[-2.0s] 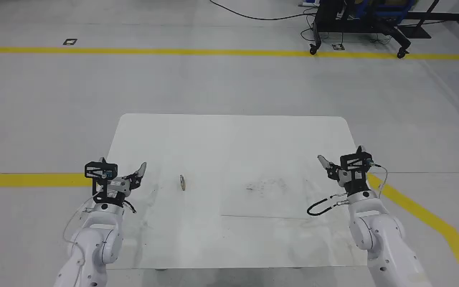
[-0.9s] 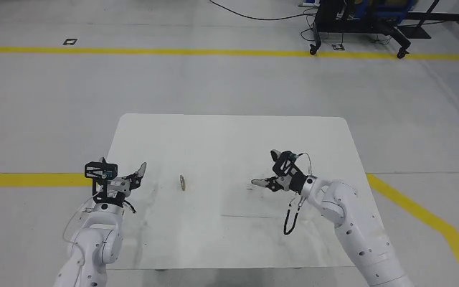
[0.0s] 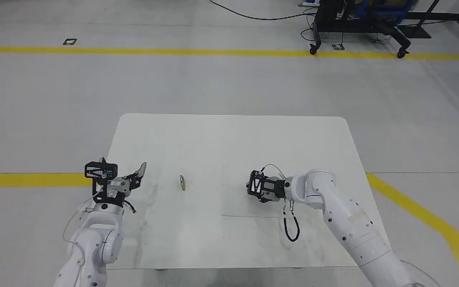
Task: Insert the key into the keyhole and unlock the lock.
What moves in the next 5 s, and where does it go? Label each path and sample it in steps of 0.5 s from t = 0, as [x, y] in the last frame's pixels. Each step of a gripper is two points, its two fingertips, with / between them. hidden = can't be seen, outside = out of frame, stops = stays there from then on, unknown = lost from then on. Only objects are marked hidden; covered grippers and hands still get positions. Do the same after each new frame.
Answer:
small silver key: hidden [250, 184] [248, 175] [248, 172] [245, 170] [241, 170] [230, 171] [226, 171] [224, 173] stops
robot's left gripper: [104, 160]/[150, 165] [104, 160]/[150, 165] [104, 160]/[150, 165] [96, 158]/[144, 162] [162, 151]/[175, 163] [170, 155]/[179, 168] [206, 162]/[195, 171] [218, 170]/[217, 178] [221, 173]/[220, 178] [223, 178]/[223, 178] [219, 174]/[219, 175]
robot's right gripper: [247, 192]/[248, 187] [248, 184]/[248, 184] [247, 176]/[247, 175] [249, 172]/[249, 172] [246, 164]/[246, 164] [243, 167]/[243, 166] [232, 166]/[232, 166] [228, 166]/[228, 166] [224, 170]/[224, 169] stops

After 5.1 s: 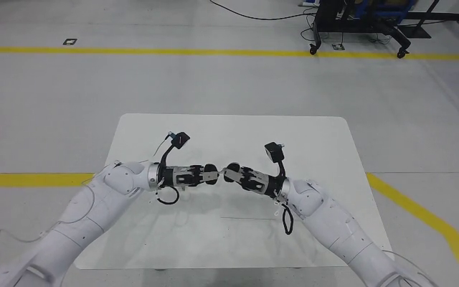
small silver key: [221, 171] [219, 167] [214, 161] [218, 175] [223, 188] [226, 192] [231, 186] [242, 175] stops
robot's left gripper: [219, 174]/[219, 174] [213, 166]/[213, 166] [210, 165]/[210, 165] [219, 195]/[219, 196] [222, 195]/[222, 195] [223, 195]/[223, 196] [220, 187]/[222, 200] [215, 177]/[220, 198] [162, 179]/[198, 195] [161, 178]/[193, 189] [177, 177]/[192, 181]
robot's right gripper: [224, 172]/[224, 171] [230, 184]/[226, 166] [230, 186]/[227, 166] [236, 198]/[238, 176] [228, 202]/[230, 185] [226, 194]/[226, 193] [237, 182]/[237, 182] [243, 176]/[243, 176] stops

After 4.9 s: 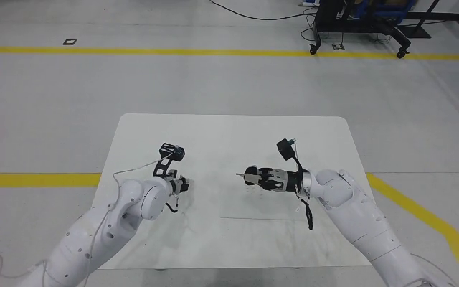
small silver key: [242, 175] [242, 175] [242, 175] [242, 175] [242, 175] [242, 175] [242, 175] [240, 168] [235, 149] [227, 157] [238, 151]
brass padlock: [182, 183] hidden [182, 184] [184, 187] [185, 189] [189, 188] [201, 182] [210, 172] [221, 164] [216, 161] [220, 156]
robot's left gripper: [176, 177]/[192, 182] [183, 177]/[184, 177] [184, 182]/[184, 182] [183, 187]/[184, 187] [184, 188]/[186, 189] [182, 191]/[182, 191] [200, 177]/[200, 178] [213, 166]/[214, 166] [223, 161]/[223, 161] [220, 154]/[220, 154] [225, 152]/[225, 152]
robot's right gripper: [243, 176]/[243, 176] [243, 176]/[243, 176] [243, 176]/[243, 176] [243, 176]/[243, 176] [243, 176]/[243, 176] [243, 176]/[243, 176] [243, 176]/[243, 176] [241, 168]/[241, 168] [237, 146]/[237, 146] [229, 159]/[229, 159] [237, 153]/[237, 153]

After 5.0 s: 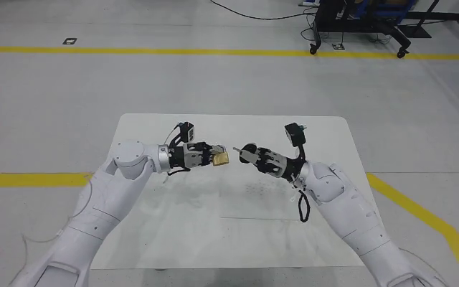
small silver key: [239, 151] [241, 152] [238, 161] [236, 164] [231, 168] [230, 166] [233, 166] [235, 166] [234, 164] [235, 160] [237, 159]
robot's right gripper: [239, 152]/[239, 152] [239, 154]/[239, 153] [237, 165]/[237, 165] [239, 162]/[239, 162] [234, 169]/[234, 168] [233, 164]/[233, 163] [235, 163]/[235, 163] [238, 163]/[238, 163] [236, 163]/[236, 163] [235, 162]/[235, 162] [242, 160]/[242, 159]

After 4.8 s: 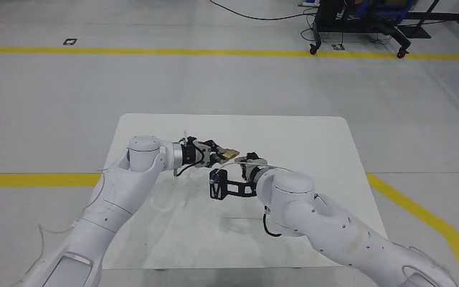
robot's right gripper: [242, 161]/[242, 161] [240, 160]/[240, 159] [241, 160]/[241, 159] [241, 161]/[241, 160] [242, 160]/[242, 160] [239, 161]/[239, 160] [238, 162]/[238, 161] [237, 161]/[237, 160] [237, 162]/[236, 160] [238, 167]/[236, 155] [226, 167]/[225, 164]

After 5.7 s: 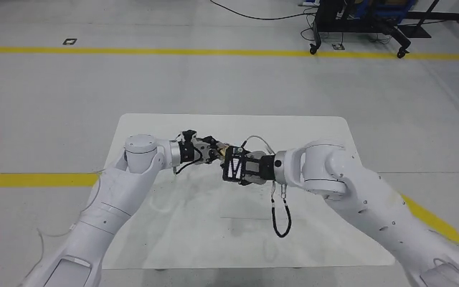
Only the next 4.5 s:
small silver key: hidden [233, 159] [230, 157] [224, 150] [222, 142] [225, 142] [227, 143] stops
brass padlock: [225, 151] [229, 150] [227, 149] [220, 143] [217, 133] [220, 132] stops
robot's left gripper: [231, 147]/[231, 146] [233, 146]/[233, 145] [232, 144]/[232, 144] [224, 137]/[224, 137] [218, 122]/[218, 122] [222, 125]/[222, 125] [223, 127]/[223, 127] stops
robot's right gripper: [222, 169]/[223, 168] [229, 171]/[229, 170] [226, 167]/[226, 167] [228, 188]/[228, 152] [225, 182]/[240, 131] [223, 156]/[236, 135] [222, 151]/[230, 138] [224, 151]/[230, 140] [228, 144]/[228, 143] [228, 146]/[228, 145]

